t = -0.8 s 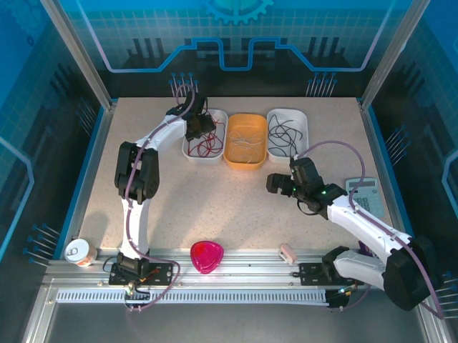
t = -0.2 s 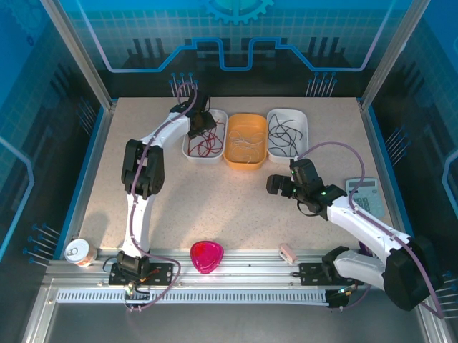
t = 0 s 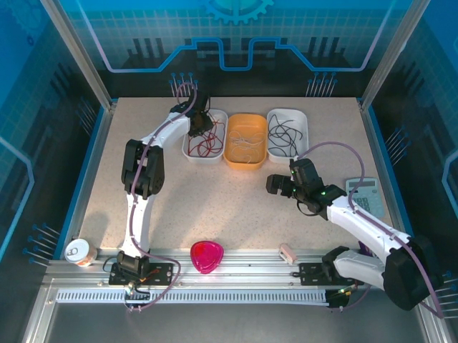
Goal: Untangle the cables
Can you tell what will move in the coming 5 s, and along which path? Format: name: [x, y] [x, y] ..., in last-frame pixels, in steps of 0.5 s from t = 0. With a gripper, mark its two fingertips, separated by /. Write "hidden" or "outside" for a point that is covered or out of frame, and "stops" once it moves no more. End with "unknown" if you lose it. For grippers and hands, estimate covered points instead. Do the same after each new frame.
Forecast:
robot's left gripper: [199, 131]/[206, 127] [198, 132]/[206, 128] [202, 135]/[202, 135] [202, 134]/[203, 134] [203, 142]/[204, 142] [207, 142]/[207, 142] [198, 136]/[210, 134] [182, 148]/[197, 146] [186, 163]/[199, 163] [190, 164]/[198, 164] [194, 164]/[194, 164]

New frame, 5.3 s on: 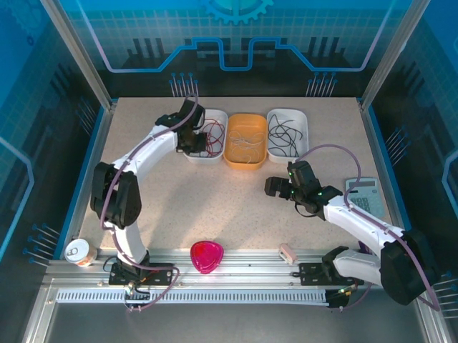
robot's left gripper: [197, 148]/[197, 148] [206, 138]/[206, 138] [199, 142]/[210, 143] [192, 135]/[212, 137] [185, 144]/[209, 146] [149, 161]/[176, 156] [141, 175]/[167, 169] [141, 165]/[168, 163] [146, 163]/[171, 163] [149, 157]/[172, 157] [151, 159]/[174, 160]
robot's right gripper: [270, 184]/[293, 188] [271, 183]/[294, 187] [271, 183]/[294, 187] [271, 183]/[294, 187] [274, 182]/[298, 186] [292, 177]/[319, 181] [307, 176]/[334, 180] [316, 170]/[343, 174] [312, 167]/[338, 170] [309, 163]/[334, 165] [292, 160]/[315, 155]

